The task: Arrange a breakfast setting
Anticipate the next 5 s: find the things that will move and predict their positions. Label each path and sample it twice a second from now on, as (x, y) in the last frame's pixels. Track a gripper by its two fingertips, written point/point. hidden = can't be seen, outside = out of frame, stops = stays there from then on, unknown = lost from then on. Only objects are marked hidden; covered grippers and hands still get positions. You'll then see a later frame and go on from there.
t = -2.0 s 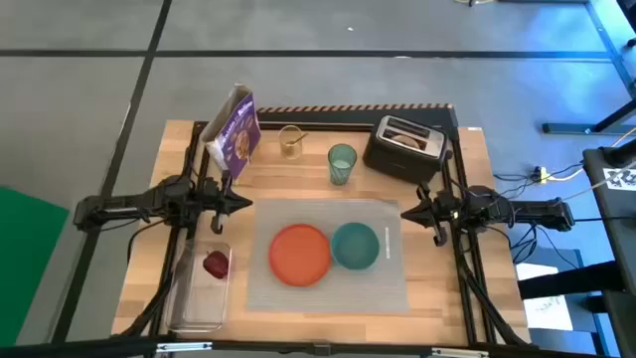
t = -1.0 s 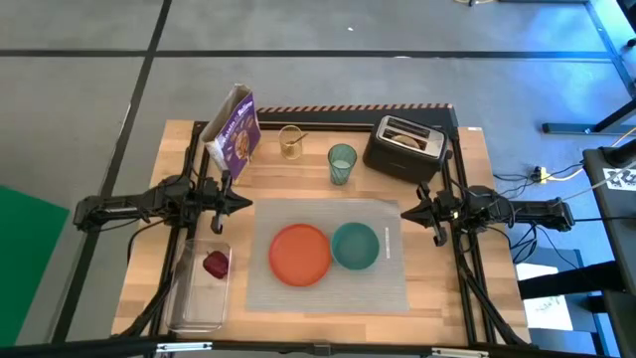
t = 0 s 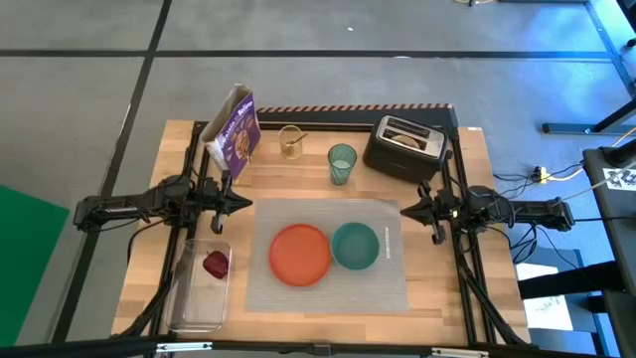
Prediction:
robot's left gripper: (253, 203)/(253, 203) (253, 203)/(253, 203) (252, 194)/(252, 194) (238, 165)/(238, 165) (204, 143)/(204, 143) (221, 129)/(220, 131) (239, 115)/(245, 126) (233, 127)/(244, 138) (222, 119)/(236, 129) (205, 109)/(220, 120) (206, 115)/(217, 124)
robot's right gripper: (400, 211)/(400, 210) (404, 186)/(404, 186) (417, 166)/(417, 166) (420, 163)/(420, 163) (441, 152)/(437, 147) (402, 158)/(402, 150) (389, 151)/(392, 139) stops

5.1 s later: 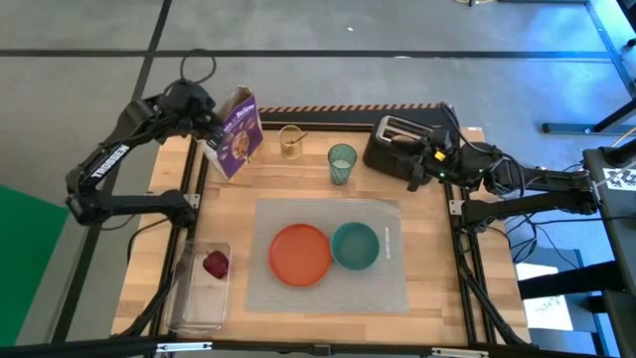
purple cereal box: (232, 134) (227, 137) (222, 143) (238, 175) (273, 180) (296, 199) (298, 199) (302, 193) (301, 186) (316, 179) (321, 170)
robot's left gripper: (207, 116)/(216, 124) (212, 123)/(212, 123) (203, 127)/(203, 127) (220, 157)/(220, 157) (262, 170)/(262, 170) (287, 179)/(287, 179) (293, 182)/(293, 182) (300, 169)/(299, 174) (270, 138)/(272, 160) (255, 144)/(258, 171) (277, 163)/(276, 191)
robot's right gripper: (384, 153)/(390, 143) (383, 158)/(389, 148) (384, 153)/(389, 144) (366, 161)/(370, 149) (336, 159)/(342, 143) (308, 178)/(311, 160) (310, 187)/(312, 176) (313, 185)/(313, 185) (314, 176)/(314, 176) (328, 154)/(328, 154) (331, 149)/(331, 149)

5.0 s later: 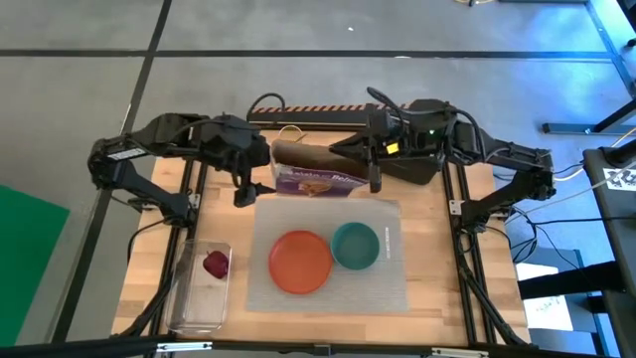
purple cereal box: (321, 170) (333, 166) (348, 173) (337, 194) (339, 190) (340, 189) (342, 187) (344, 183) (351, 170) (360, 156) (358, 156)
robot's left gripper: (277, 163)/(276, 191) (298, 153)/(300, 181) (308, 167)/(308, 170) (305, 161)/(306, 166) (292, 163)/(293, 168) (286, 166)/(288, 178) (291, 164)/(295, 176) (293, 158)/(297, 169) (290, 152)/(293, 164) (296, 156)/(296, 169) (294, 142)/(294, 165)
robot's right gripper: (331, 149)/(331, 149) (345, 141)/(345, 141) (349, 144)/(349, 144) (363, 151)/(365, 146) (379, 171)/(391, 152) (381, 215)/(391, 194) (360, 211)/(373, 190) (360, 197)/(360, 196) (386, 171)/(386, 170) (382, 171)/(382, 171) (380, 171)/(380, 171)

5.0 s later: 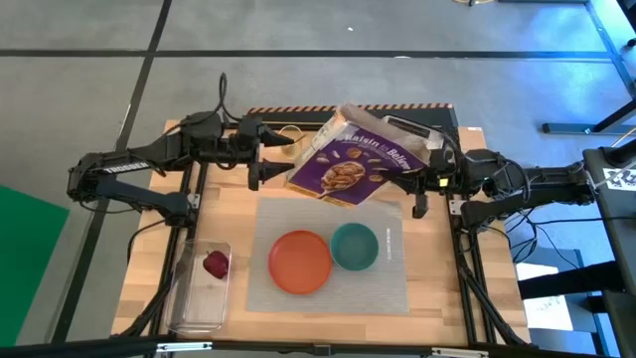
purple cereal box: (358, 156) (358, 149) (355, 150) (339, 151) (312, 164) (299, 192) (308, 210) (310, 215) stops
robot's left gripper: (294, 142)/(294, 165) (298, 144)/(298, 171) (311, 159)/(308, 180) (304, 162)/(303, 172) (259, 167)/(257, 178) (265, 174)/(261, 185) (277, 186)/(272, 195) (280, 183)/(274, 190) (289, 184)/(283, 189) (291, 189)/(284, 193) (294, 190)/(287, 193)
robot's right gripper: (380, 171)/(380, 171) (380, 170)/(380, 170) (375, 169)/(375, 169) (379, 162)/(379, 159) (422, 137)/(425, 124) (415, 142)/(419, 131) (411, 146)/(416, 135) stops

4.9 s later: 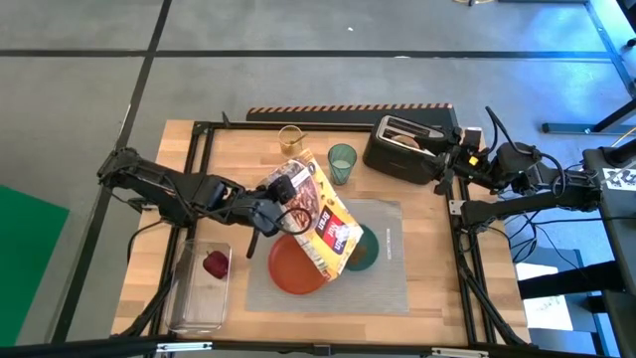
purple cereal box: (311, 215) (309, 214) (310, 214) (310, 215) (309, 217) (310, 217) (310, 217) (311, 217) (310, 216) (309, 210) (292, 184)
robot's left gripper: (294, 189)/(287, 193) (294, 188)/(287, 192) (295, 189)/(288, 192) (293, 193)/(286, 197) (294, 192)/(287, 195) (294, 191)/(287, 194) (294, 191)/(288, 194) (293, 195)/(287, 200) (284, 198)/(279, 206) (273, 191)/(270, 201) (254, 184)/(255, 195)

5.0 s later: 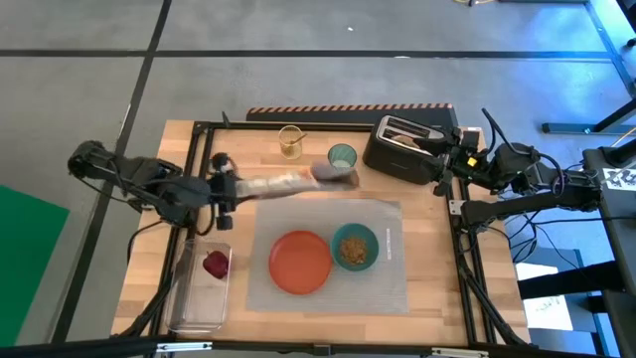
purple cereal box: (292, 184) (281, 157) (280, 157) (278, 156) (277, 159) (277, 163) (276, 167) (278, 171) (279, 171) (269, 166) (253, 159)
robot's left gripper: (254, 184)/(255, 195) (256, 180)/(258, 189) (260, 184)/(261, 194) (260, 185)/(262, 195) (246, 167)/(248, 177) (247, 172)/(248, 182) (259, 181)/(261, 191) (253, 160)/(256, 179) (261, 151)/(264, 161) (257, 148)/(257, 149) (233, 143)/(233, 143)
robot's right gripper: (409, 152)/(413, 141) (391, 153)/(392, 140) (349, 124)/(354, 108) (319, 134)/(320, 119) (338, 129)/(337, 110) (303, 154)/(299, 130) (300, 146)/(300, 145) (308, 160)/(308, 160) (308, 162)/(308, 162) (310, 164)/(308, 156) (332, 149)/(332, 131)

